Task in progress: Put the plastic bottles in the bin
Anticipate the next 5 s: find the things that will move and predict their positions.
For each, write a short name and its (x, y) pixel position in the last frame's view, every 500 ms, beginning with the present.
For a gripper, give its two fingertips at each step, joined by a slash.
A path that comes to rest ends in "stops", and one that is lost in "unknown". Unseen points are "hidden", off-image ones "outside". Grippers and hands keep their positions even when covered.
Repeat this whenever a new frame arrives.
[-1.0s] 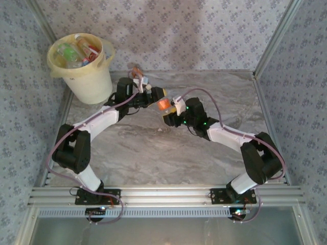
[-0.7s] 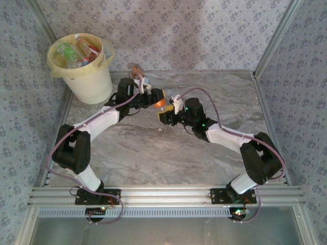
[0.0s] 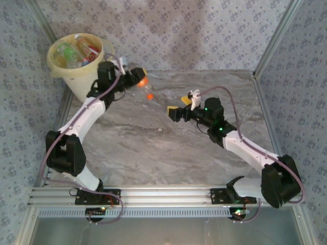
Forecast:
clear bottle with orange label and cap: (143, 83) (92, 48) (76, 48) (82, 51) stops
robot's left gripper: (140, 76)/(145, 72) (74, 33)/(83, 27) (60, 44)/(66, 36) (63, 50)/(75, 35) (85, 50)/(100, 38) (125, 58)/(141, 51) (129, 74)/(142, 67) (134, 87)/(146, 80) (135, 90)/(144, 87) (137, 96)/(143, 95) (135, 86)/(146, 84)
robot's right gripper: (168, 107)/(181, 99) (188, 105)/(205, 103) (188, 107)/(205, 105) (189, 108)/(206, 107) (190, 108)/(207, 107) (193, 108)/(210, 108) (196, 110)/(214, 111) stops

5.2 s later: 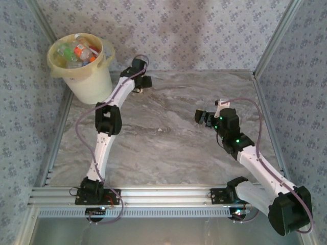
brown bottle with cream cap: (142, 80) (142, 80) (141, 80) (137, 69) (100, 44) (77, 43) (63, 47) (65, 51) (66, 55) stops
robot's left gripper: (137, 86)/(148, 84) (136, 89)/(144, 87) (137, 90)/(142, 89) (135, 88)/(140, 87) (106, 60)/(113, 58) (73, 65)/(78, 60) (69, 64)/(74, 58) (68, 59)/(79, 47) (92, 63)/(109, 54) (85, 99)/(104, 93) (84, 124)/(101, 118)
robot's right gripper: (199, 110)/(217, 111) (199, 111)/(217, 112) (199, 112)/(217, 113) (199, 110)/(217, 111) (197, 107)/(214, 108) (194, 105)/(211, 106) (191, 104)/(209, 104) (191, 103)/(209, 103) (194, 103)/(212, 104) (223, 113)/(242, 119) (233, 127)/(251, 135)

